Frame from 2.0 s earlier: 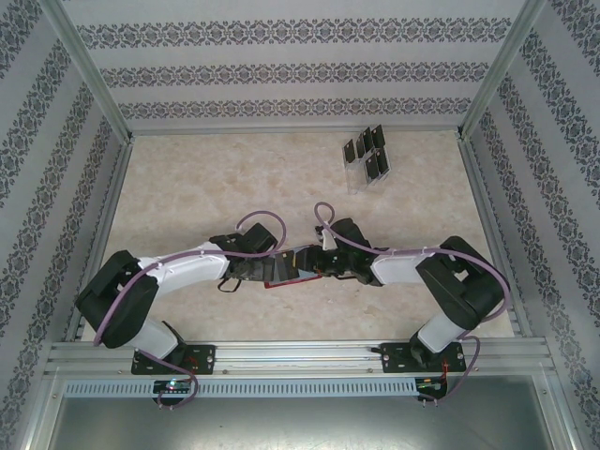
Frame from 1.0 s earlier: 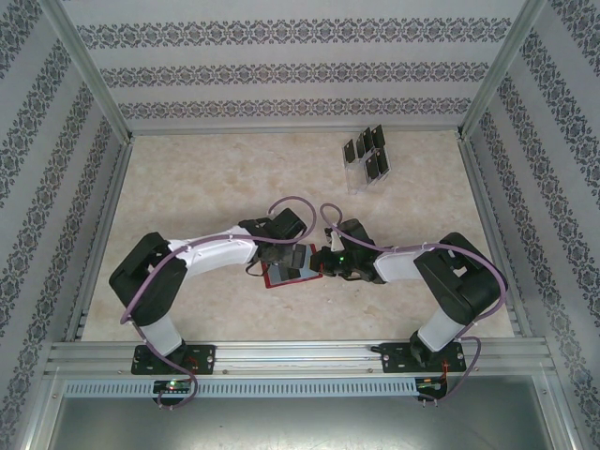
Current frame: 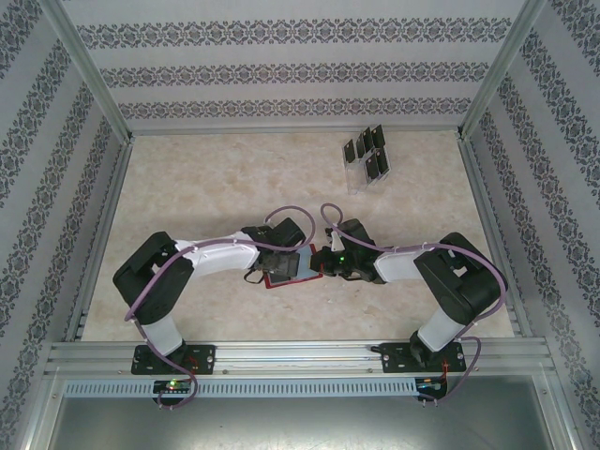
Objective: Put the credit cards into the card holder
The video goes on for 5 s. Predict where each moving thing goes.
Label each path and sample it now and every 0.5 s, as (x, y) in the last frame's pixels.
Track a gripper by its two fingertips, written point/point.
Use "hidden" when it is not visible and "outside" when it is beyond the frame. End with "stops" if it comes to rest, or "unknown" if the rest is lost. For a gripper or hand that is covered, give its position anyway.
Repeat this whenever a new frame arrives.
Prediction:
robot's left gripper: (256, 260)/(288, 265) (253, 261)/(285, 267) (250, 255)/(283, 260) (236, 267)/(269, 270) (234, 267)/(267, 268) (236, 266)/(268, 267) (236, 266)/(268, 267) (234, 265)/(266, 265) (229, 251)/(261, 247) (229, 250)/(261, 245) (243, 259)/(274, 258)
robot's right gripper: (310, 264)/(311, 265) (310, 264)/(311, 265) (313, 262)/(316, 264) (311, 257)/(318, 258) (311, 274)/(319, 274) (313, 275)/(318, 275) (309, 274)/(316, 274) (311, 273)/(312, 273) (286, 269)/(287, 269) (267, 286)/(279, 284) (298, 258)/(303, 258)

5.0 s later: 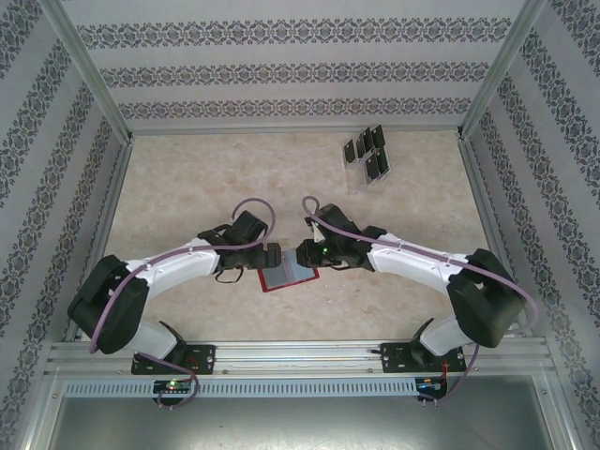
robot's left gripper: (242, 259)/(274, 257) (245, 270)/(277, 270) (241, 269)/(273, 269) (241, 269)/(273, 269) (242, 257)/(274, 256) (243, 248)/(275, 246) stops
robot's right gripper: (298, 258)/(303, 258) (301, 270)/(301, 270) (304, 270)/(304, 270) (299, 257)/(307, 258) (339, 153)/(351, 155) (363, 152)/(376, 152) (368, 163)/(379, 162) (370, 165)/(378, 164) (370, 164)/(381, 162) (369, 165)/(380, 163) (364, 166)/(374, 163)

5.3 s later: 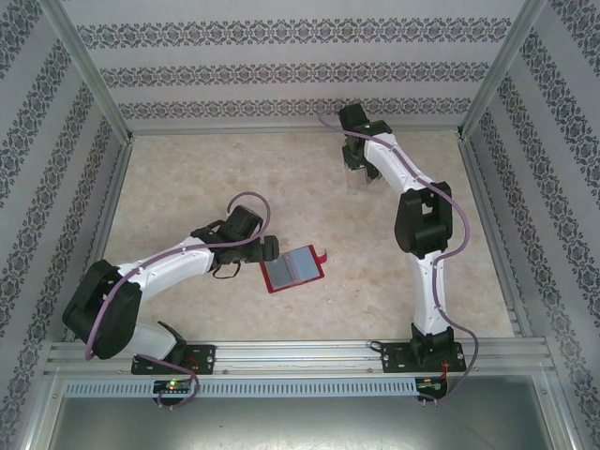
black credit card: (372, 167) (372, 167) (372, 167) (369, 167) (368, 166) (367, 164) (367, 162) (366, 159) (365, 158) (363, 157) (353, 173)
robot's right gripper: (361, 162)/(372, 159) (368, 161)/(380, 158) (368, 167)/(379, 163) (365, 168)/(374, 165) (363, 168)/(371, 166) (364, 164)/(369, 163) (367, 166)/(368, 165) (366, 162)/(369, 162) (367, 162)/(367, 162) (367, 151)/(367, 151) (359, 158)/(360, 158)

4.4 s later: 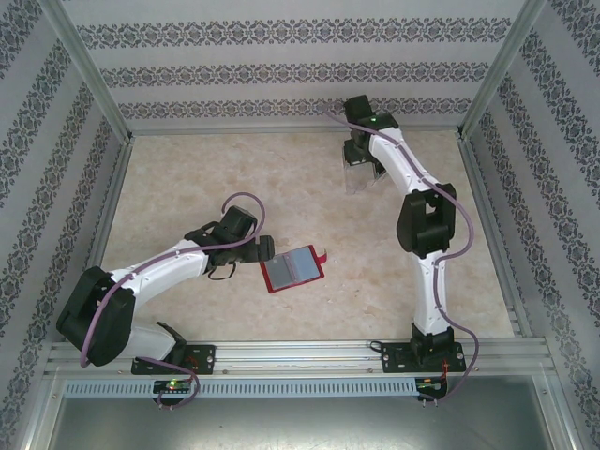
red card holder: (292, 268) (292, 268) (292, 268) (291, 268) (286, 266) (284, 265) stops
black credit card: (365, 154) (355, 170) (332, 215) (313, 256) (302, 256) (295, 257) (292, 258) (290, 259) (286, 259) (284, 260) (282, 262)
robot's left gripper: (235, 251)/(267, 248) (235, 250)/(267, 249) (247, 267)/(280, 271) (234, 274)/(266, 278) (229, 269)/(262, 274) (223, 263)/(256, 267) (228, 265)/(260, 269) (226, 269)/(259, 272) stops
robot's right gripper: (366, 156)/(367, 156) (363, 151)/(363, 151) (334, 211)/(335, 211) (319, 251)/(319, 251) (307, 252)/(307, 252) (300, 253)/(300, 253) (298, 254)/(298, 254) (295, 254)/(295, 254) (293, 254)/(293, 254) (290, 253)/(290, 253) (288, 256)/(288, 256)

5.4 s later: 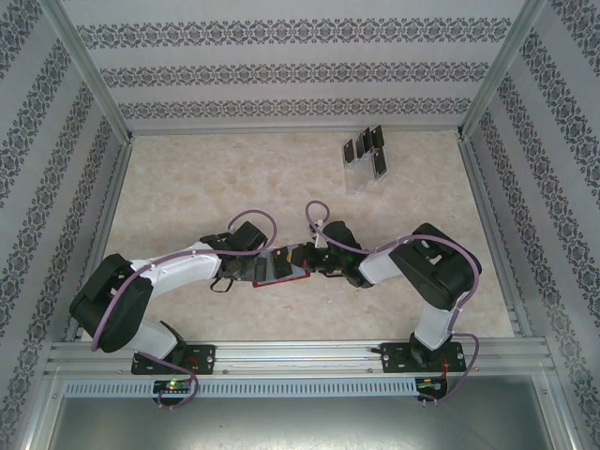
black credit card: (281, 262) (277, 263) (274, 265) (273, 265) (273, 265) (272, 266) (270, 266) stops
robot's left gripper: (224, 269)/(257, 271) (224, 269)/(257, 271) (224, 269)/(257, 271) (224, 264)/(258, 266) (245, 257)/(278, 260) (245, 260)/(277, 265) (239, 262)/(271, 266) (247, 258)/(279, 262) (246, 260)/(278, 265) (242, 260)/(274, 264) (242, 254)/(275, 257)

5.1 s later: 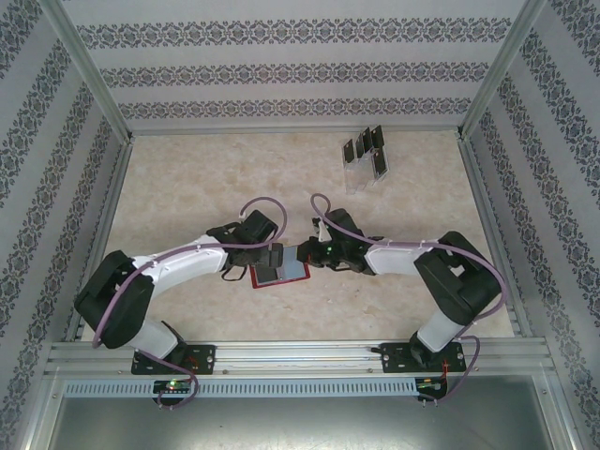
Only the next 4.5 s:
robot's left gripper: (242, 253)/(274, 255) (221, 267)/(254, 267) (218, 271)/(251, 271) (219, 271)/(251, 271) (219, 272)/(251, 271) (219, 272)/(251, 271) (219, 272)/(251, 272) (219, 272)/(251, 272) (218, 267)/(251, 266) (210, 269)/(243, 266)
robot's right gripper: (296, 256)/(297, 257) (295, 247)/(304, 246) (292, 252)/(302, 249) (289, 255)/(299, 251) (284, 257)/(294, 253) (276, 260)/(285, 258) (272, 263)/(281, 262) (270, 260)/(279, 260) (263, 259)/(273, 258) (249, 250)/(258, 250)

